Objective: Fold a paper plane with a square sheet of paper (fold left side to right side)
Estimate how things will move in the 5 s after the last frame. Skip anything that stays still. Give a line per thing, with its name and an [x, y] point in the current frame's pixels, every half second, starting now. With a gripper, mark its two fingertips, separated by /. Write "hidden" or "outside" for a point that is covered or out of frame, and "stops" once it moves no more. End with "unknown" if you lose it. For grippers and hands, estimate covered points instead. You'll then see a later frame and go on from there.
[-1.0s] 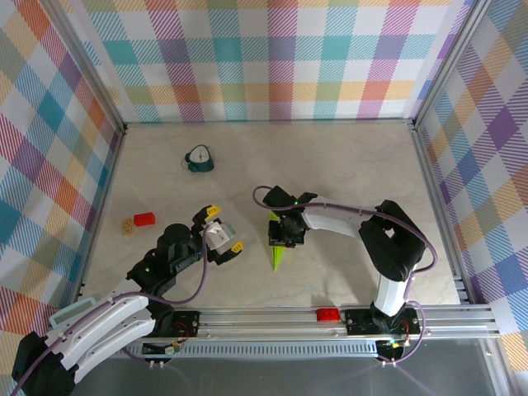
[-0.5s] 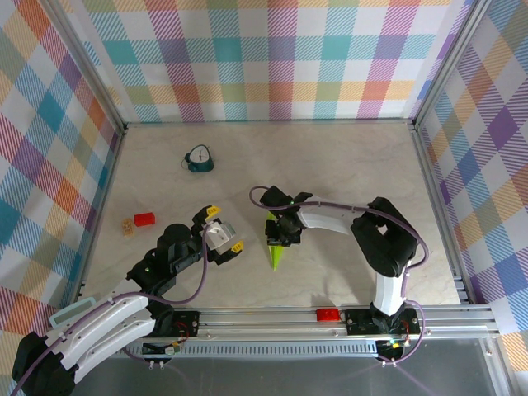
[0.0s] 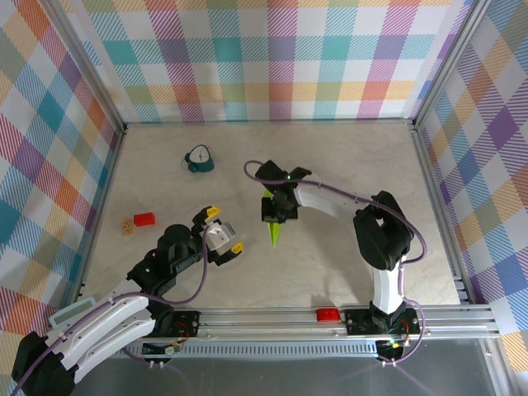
green paper plane: [273, 212] [279, 200] [284, 191] [283, 191] [283, 193] [285, 196] stops
robot's right gripper: [275, 220]/[275, 220] [286, 192]/[286, 192] [284, 200]/[285, 200] [281, 201]/[289, 201] [279, 202]/[292, 201] [278, 204]/[291, 203] [278, 205]/[293, 204] [289, 202]/[309, 200] [339, 207]/[370, 208] [355, 209]/[385, 211] [355, 191]/[383, 192]

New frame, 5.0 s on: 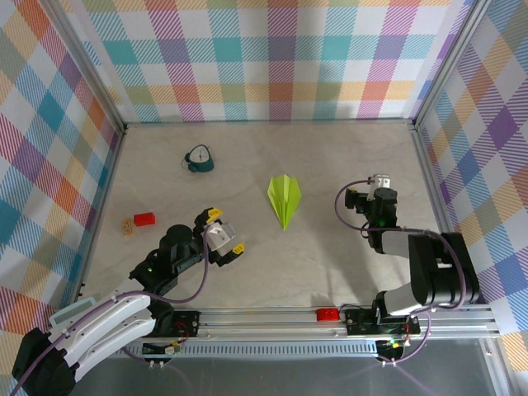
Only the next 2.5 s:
robot's left gripper: [222, 213]/[240, 241] [220, 210]/[240, 236] [194, 189]/[225, 201] [163, 211]/[194, 212] [170, 205]/[200, 206] [176, 204]/[205, 207]

